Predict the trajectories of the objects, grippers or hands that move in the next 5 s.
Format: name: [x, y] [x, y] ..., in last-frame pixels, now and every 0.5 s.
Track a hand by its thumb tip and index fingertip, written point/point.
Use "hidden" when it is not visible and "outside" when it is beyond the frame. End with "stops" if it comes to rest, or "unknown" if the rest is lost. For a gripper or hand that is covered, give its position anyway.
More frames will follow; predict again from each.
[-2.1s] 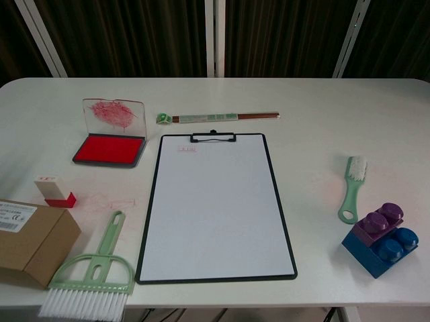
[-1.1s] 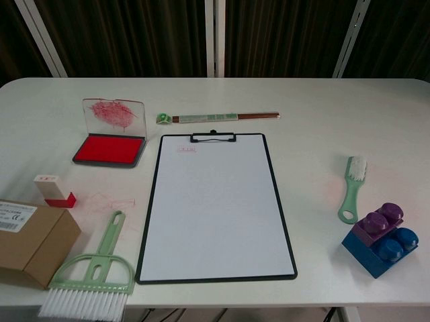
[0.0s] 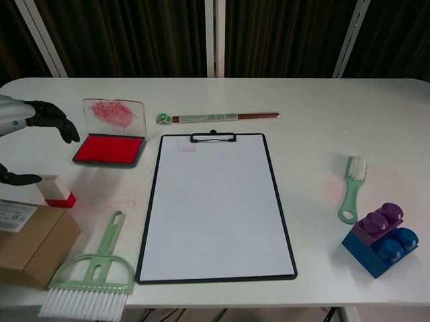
white and red stamp: [56, 192] [56, 192] [56, 192] [56, 191] [56, 190] [59, 180] [63, 163] [99, 121] [110, 129] [110, 131] [113, 132]
red ink pad with clear lid: [112, 135] [112, 135] [112, 135] [112, 135] [112, 135] [112, 135] [112, 135] [112, 135] [112, 135] [109, 144] [109, 153]
five-fingered robot hand: [41, 178]/[78, 140] [48, 188]/[78, 160] [52, 190]/[77, 168] [51, 189]/[68, 173] [51, 188]/[62, 176] [54, 178]/[61, 168] [58, 162]/[63, 151] [95, 120]/[100, 109] [108, 126]/[113, 116] [109, 128]/[115, 118] [112, 129]/[117, 120]

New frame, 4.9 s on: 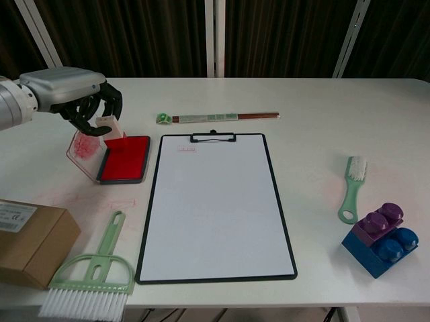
white and red stamp: [112, 131] [118, 132] [114, 97] [44, 97] [34, 151] [44, 172] [50, 178] [53, 181] [54, 185] stops
five-fingered robot hand: [111, 129]/[116, 119] [117, 129]/[122, 121] [111, 95]/[116, 83] [39, 93]/[38, 80] [28, 149]/[33, 138] [40, 171]/[45, 160] [46, 179]/[53, 167] [49, 182]/[56, 169] [48, 186]/[58, 172] [39, 182]/[56, 164] [30, 153]/[62, 100]

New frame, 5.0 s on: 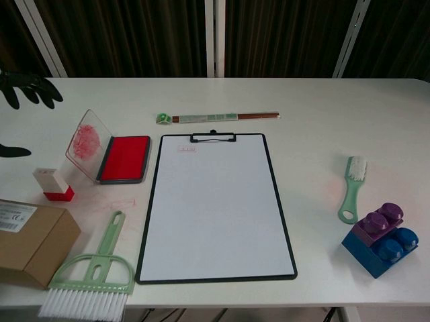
red ink pad with clear lid: [108, 152] [108, 152] [108, 152] [105, 152] [95, 149] [91, 150] [91, 150] [91, 150] [91, 149] [94, 148] [107, 157]
five-fingered robot hand: [30, 153]/[62, 100] [89, 159]/[126, 87] [83, 166]/[126, 100] [81, 164]/[121, 99] [68, 148]/[106, 87] [62, 139]/[101, 78] [49, 145]/[98, 86] [47, 153]/[95, 96] [46, 154]/[94, 99] [52, 153]/[101, 97] [53, 150]/[102, 91]

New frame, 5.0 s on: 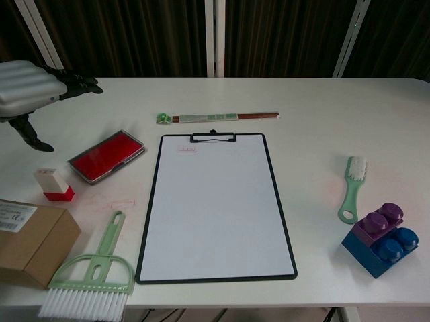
red ink pad with clear lid: [107, 157] [107, 157] [107, 157] [100, 142] [91, 118] [102, 117] [122, 124] [130, 127] stops
brown cardboard box: [30, 243] [30, 243] [30, 243] [30, 243] [30, 243] [30, 243] [30, 243] [26, 243] [28, 236] [97, 201] [244, 143]
five-fingered robot hand: [53, 150]/[102, 91] [67, 146]/[107, 76] [124, 163]/[141, 101] [135, 159]/[147, 100] [99, 144]/[123, 78] [64, 121]/[93, 52] outside outside outside outside outside
human hand on the left: outside outside [20, 111]/[44, 104] [64, 143]/[93, 137] [75, 106]/[99, 102] [89, 95]/[114, 93] [110, 97]/[124, 93] [118, 96]/[127, 93] [121, 98]/[136, 92] stops
human hand on the right: outside outside outside outside outside outside outside outside [51, 200]/[73, 240] [122, 172]/[155, 211] [265, 120]/[283, 148]

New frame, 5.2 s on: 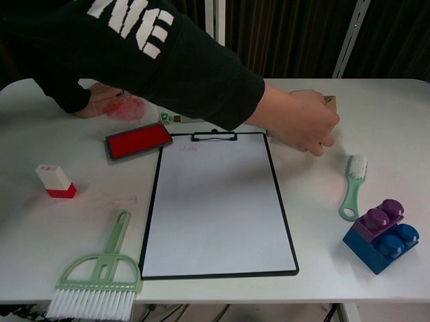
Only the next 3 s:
red ink pad with clear lid: [132, 125] [131, 126] [130, 126] [127, 127] [115, 130] stops
brown cardboard box: [302, 119] [307, 126] [308, 129] stops
human hand on the left: [122, 98]/[136, 92] [121, 98]/[135, 92] [117, 98]/[132, 93] [105, 99]/[119, 103] [79, 102]/[87, 106] [2, 115]/[7, 107] outside

